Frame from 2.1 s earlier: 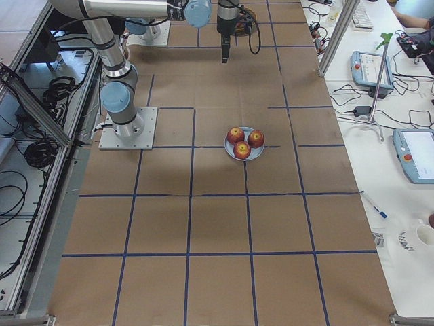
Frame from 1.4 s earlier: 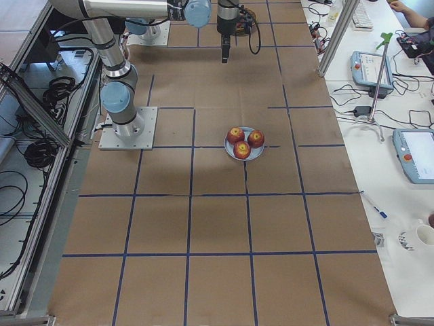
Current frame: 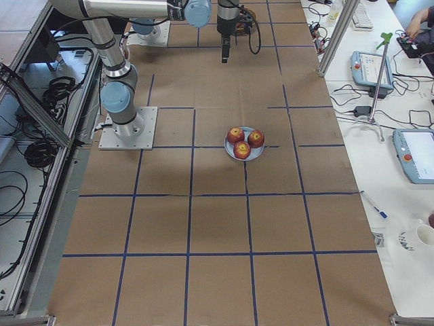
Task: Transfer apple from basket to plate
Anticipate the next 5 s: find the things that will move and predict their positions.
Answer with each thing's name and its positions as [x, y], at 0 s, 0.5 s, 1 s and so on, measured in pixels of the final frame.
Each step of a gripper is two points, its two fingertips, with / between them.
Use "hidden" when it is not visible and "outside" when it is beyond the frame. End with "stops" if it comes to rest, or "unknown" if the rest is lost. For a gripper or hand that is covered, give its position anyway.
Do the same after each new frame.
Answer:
red-yellow apple: hidden hidden hidden hidden hidden hidden hidden hidden hidden [238, 43] [240, 54]
robot's left gripper: outside outside/[229, 6] [242, 8]/[235, 15] [248, 13]/[240, 20] [245, 14]/[238, 20] [243, 17]/[236, 22] [241, 22]/[235, 26] [243, 20]/[239, 24] [245, 21]/[242, 25] [240, 39]/[238, 44] [243, 59]/[240, 65]

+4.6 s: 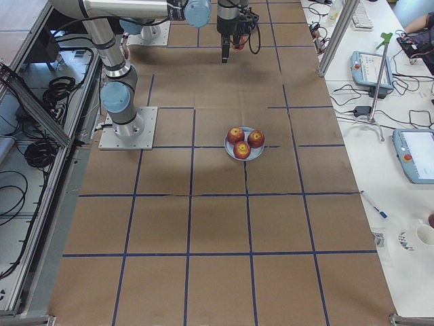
red-yellow apple: [238, 43] [241, 57] [243, 67] stops
robot's left gripper: [240, 44]/[238, 49] [244, 63]/[241, 68] [245, 70]/[242, 75] [244, 70]/[241, 75] [244, 69]/[241, 75] [243, 68]/[239, 76] [246, 62]/[240, 71] [240, 25]/[236, 35] outside/[225, 2] outside outside
robot's right gripper: [225, 50]/[224, 63] [225, 50]/[224, 63] [225, 50]/[224, 63] [225, 50]/[224, 63] [225, 50]/[224, 63] [225, 50]/[224, 63] [225, 50]/[224, 63] [225, 49]/[225, 63] [226, 49]/[226, 62] [229, 46]/[229, 60] [240, 40]/[240, 52]

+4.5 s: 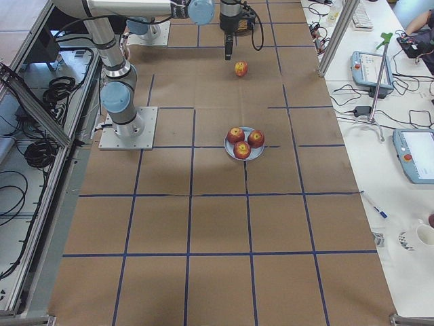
red-yellow apple: [241, 69] [241, 69] [241, 69] [241, 69] [241, 69] [241, 68] [243, 65] [245, 62] [252, 68] [251, 88] [247, 117]
robot's right gripper: [228, 47]/[228, 60] [239, 41]/[240, 53] [245, 47]/[245, 58] [248, 55]/[248, 65] [245, 62]/[245, 72] [241, 67]/[242, 78] [242, 68]/[243, 77] [246, 63]/[247, 69] [253, 64]/[254, 71] [253, 94]/[254, 102] [245, 126]/[247, 136]

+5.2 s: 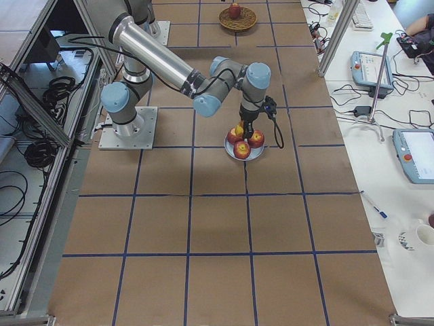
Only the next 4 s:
robot's right gripper: [243, 129]/[245, 139] [242, 130]/[243, 139] [244, 131]/[246, 141] [245, 129]/[247, 142] [248, 120]/[252, 136] [244, 85]/[249, 100] [229, 53]/[232, 67] [225, 49]/[227, 63] [225, 50]/[227, 63]

